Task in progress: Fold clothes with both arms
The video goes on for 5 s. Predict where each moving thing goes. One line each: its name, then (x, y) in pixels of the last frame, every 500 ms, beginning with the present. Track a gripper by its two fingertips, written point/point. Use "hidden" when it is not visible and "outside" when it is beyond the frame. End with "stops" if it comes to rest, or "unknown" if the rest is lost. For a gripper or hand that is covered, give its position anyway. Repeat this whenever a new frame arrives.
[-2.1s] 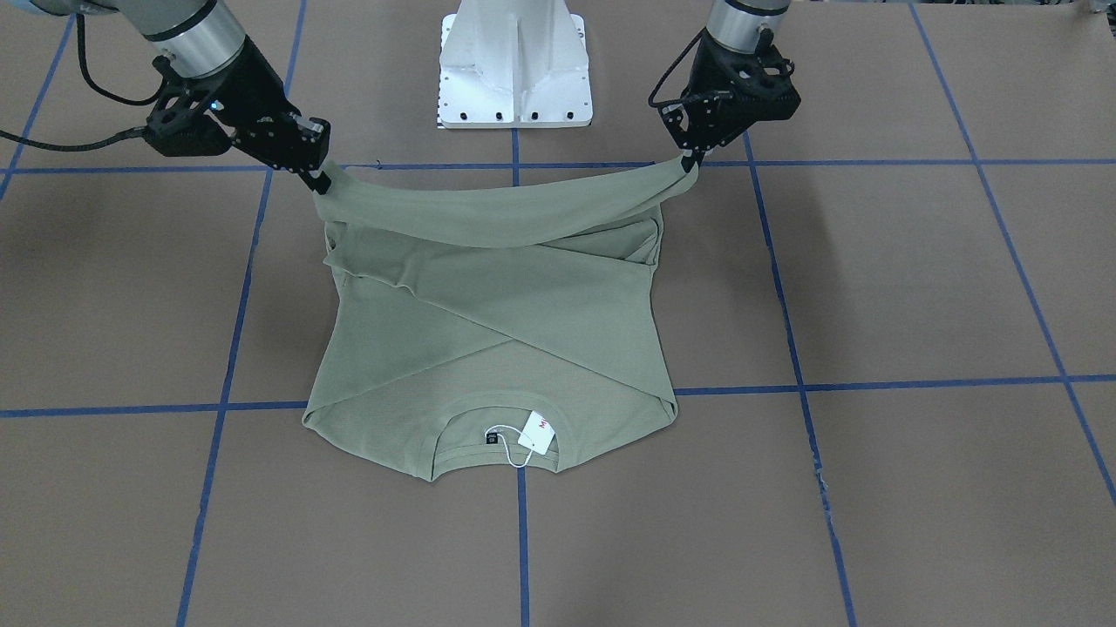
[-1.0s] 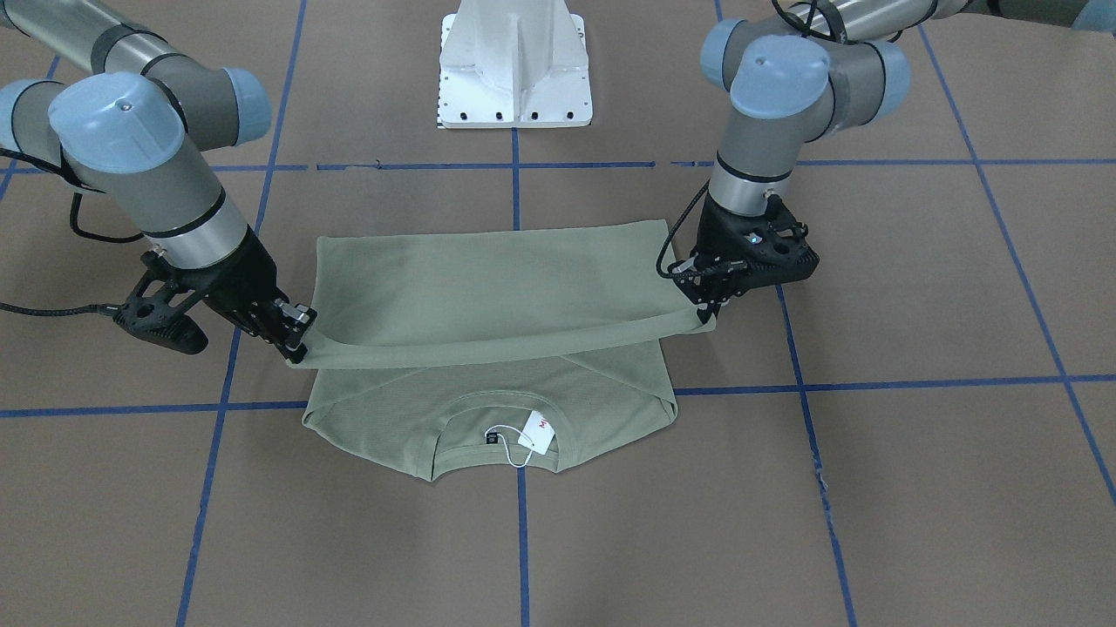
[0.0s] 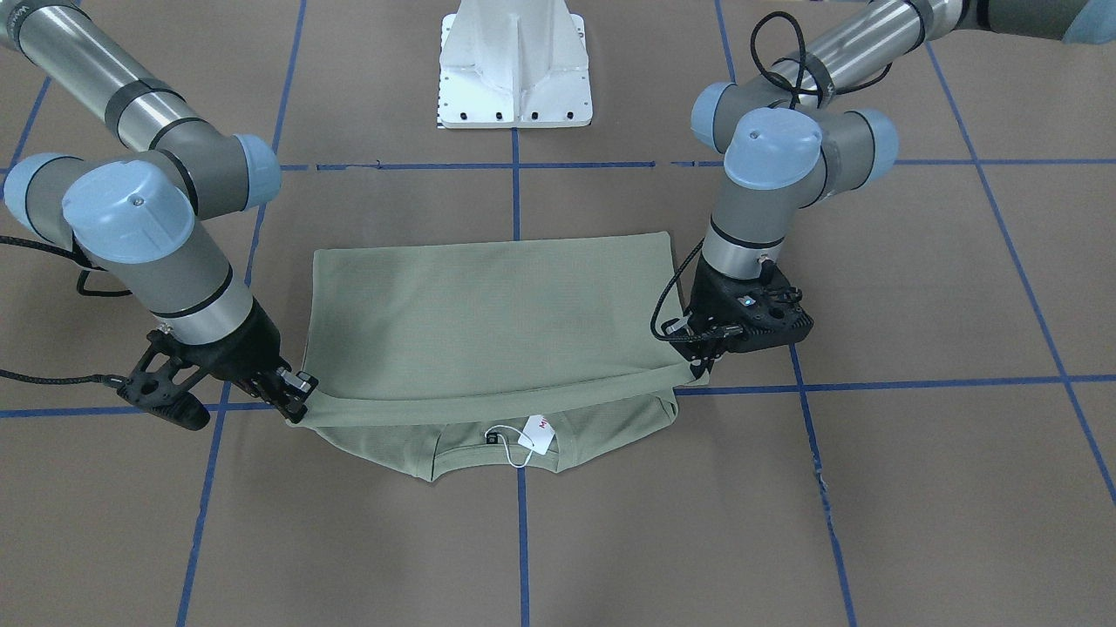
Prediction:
robot's left gripper: (696, 377)/(694, 378) (692, 393)/(690, 394) (695, 399)/(693, 399) (702, 407)/(700, 407) (706, 412)/(704, 412) (712, 411)/(698, 414) (733, 398)/(674, 413) (730, 395)/(669, 410) stops
robot's right gripper: (300, 420)/(299, 419) (295, 429)/(294, 429) (280, 441)/(279, 441) (286, 447)/(285, 447) (292, 446)/(291, 445) (303, 446)/(292, 442) (327, 422)/(269, 411) (316, 310)/(260, 306) (346, 285)/(292, 283) (343, 281)/(324, 281) (332, 257)/(331, 257)

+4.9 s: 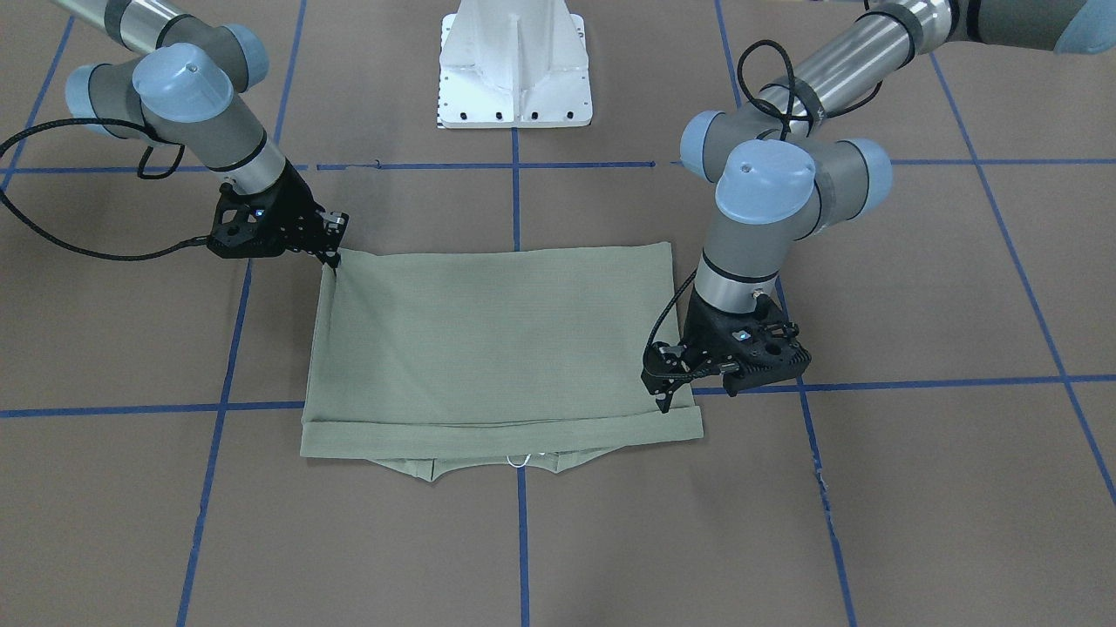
green T-shirt: (499, 355) (460, 301) (423, 250) (420, 237) (417, 226) (417, 226) (417, 226) (420, 229) (440, 250) (460, 270) (475, 293)
robot's left gripper: (725, 394)/(663, 408) (728, 393)/(667, 407) (732, 392)/(671, 405) (726, 386)/(664, 399) (667, 302)/(611, 309) (608, 225)/(558, 233) (610, 216)/(562, 227) (602, 217)/(568, 226) (585, 218)/(582, 219) (626, 272)/(622, 273) (629, 368)/(624, 368)
robot's right gripper: (334, 262)/(333, 262) (330, 191)/(329, 191) (354, 99)/(353, 99) (368, 73)/(351, 76) (398, 108)/(349, 119) (381, 140)/(329, 151) (379, 146)/(328, 156) (379, 147)/(327, 157) (377, 148)/(326, 158) (374, 155)/(323, 163) (368, 164)/(316, 172)

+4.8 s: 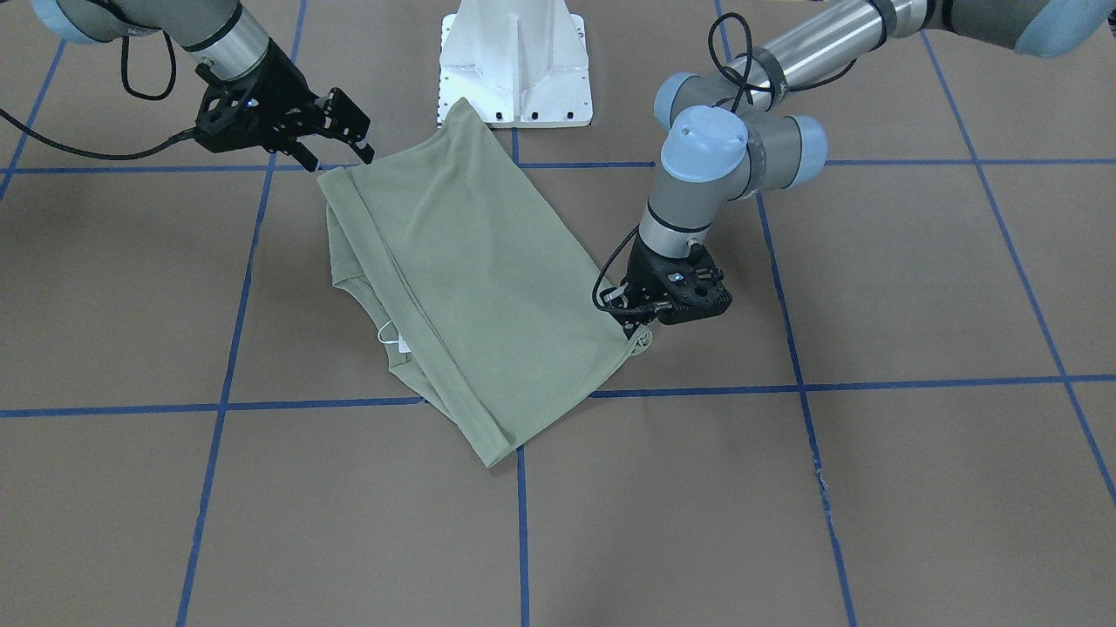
green T-shirt: (473, 282) (479, 309) (485, 336) (491, 356) stops
robot's left gripper: (633, 333)/(628, 334) (616, 414)/(612, 415) (590, 474)/(585, 474) (589, 484)/(583, 484) (614, 487)/(571, 487) (675, 438)/(612, 435) (693, 376)/(628, 367) (697, 365)/(631, 355) stops
robot's right gripper: (370, 162)/(319, 169) (367, 165)/(315, 173) (366, 167)/(314, 175) (367, 168)/(315, 175) (383, 184)/(329, 187) (426, 203)/(363, 202) (452, 216)/(393, 219) (457, 205)/(400, 209) (448, 200)/(392, 203) (438, 201)/(382, 202) (413, 205)/(356, 203)

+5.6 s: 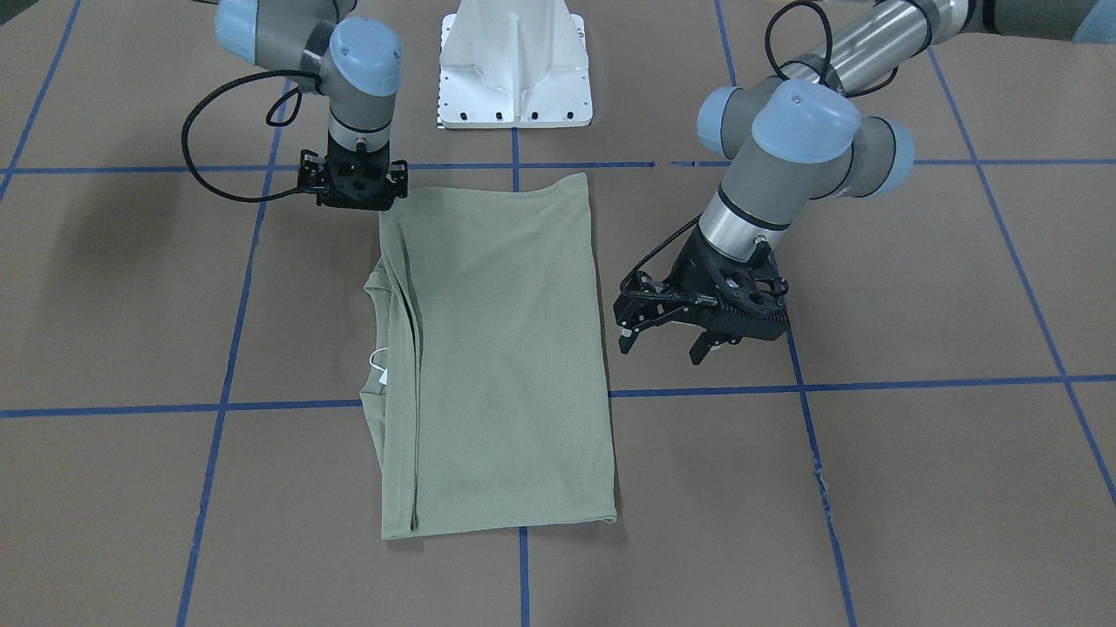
robot's right gripper: (379, 208)/(320, 203) (414, 234)/(352, 235) (418, 296)/(356, 300) (405, 306)/(344, 309) (368, 313)/(305, 316) (366, 311)/(301, 316) (414, 351)/(349, 360) (407, 428)/(341, 442) (415, 459)/(347, 475) (401, 468)/(332, 485) (361, 486)/(288, 504)

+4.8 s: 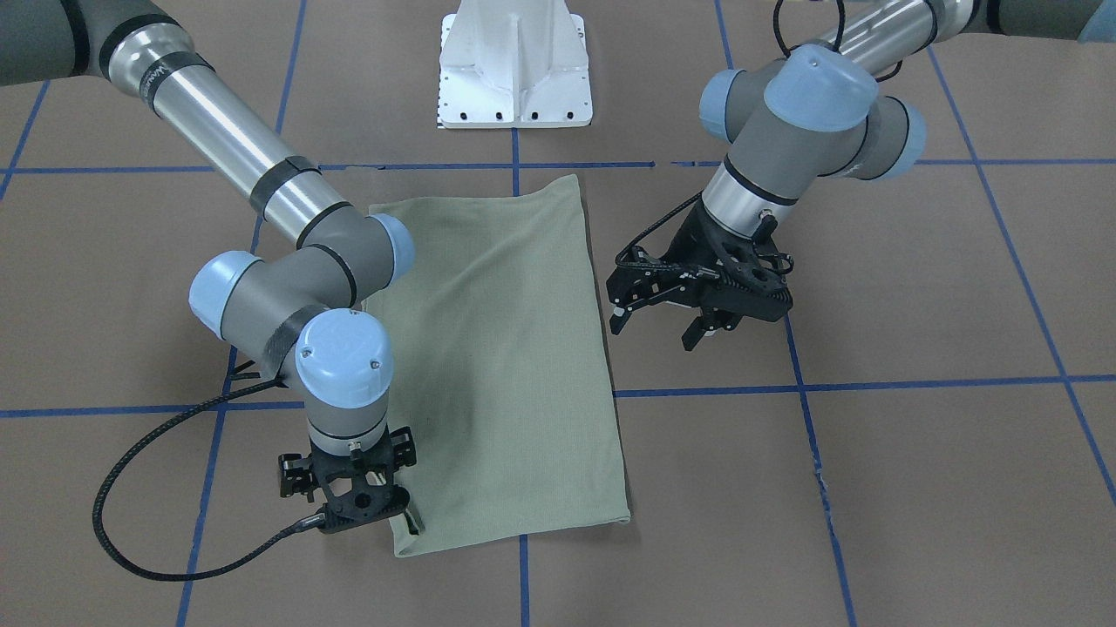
robot's left gripper: (682, 347)/(615, 331) (681, 347)/(615, 331) (670, 309)/(609, 298) (609, 228)/(560, 234) (595, 192)/(550, 208) (587, 184)/(545, 200) (580, 194)/(542, 210) (569, 199)/(549, 208) (563, 202)/(561, 203) (560, 189)/(557, 190) (557, 181)/(554, 182)
robot's right gripper: (386, 476)/(315, 494) (353, 490)/(278, 510) (364, 433)/(288, 455) (370, 317)/(300, 335) (391, 281)/(325, 297) (389, 281)/(323, 297) (389, 281)/(323, 297) (386, 282)/(320, 298) (384, 282)/(318, 297) (412, 251)/(350, 257) (442, 204)/(387, 197)

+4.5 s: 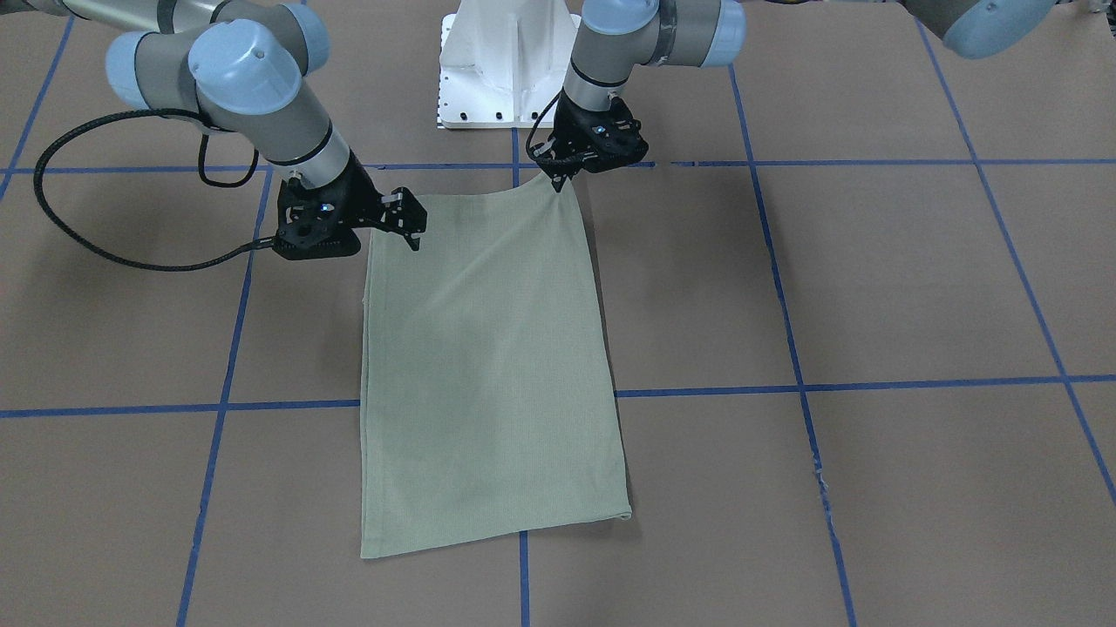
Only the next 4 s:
robot's right gripper: (414, 248)/(352, 254) (443, 203)/(388, 195) (441, 197)/(392, 179) (439, 205)/(391, 186) (438, 205)/(390, 185) (437, 205)/(390, 186) (437, 205)/(392, 186) (430, 201)/(409, 193) (429, 199)/(427, 198)

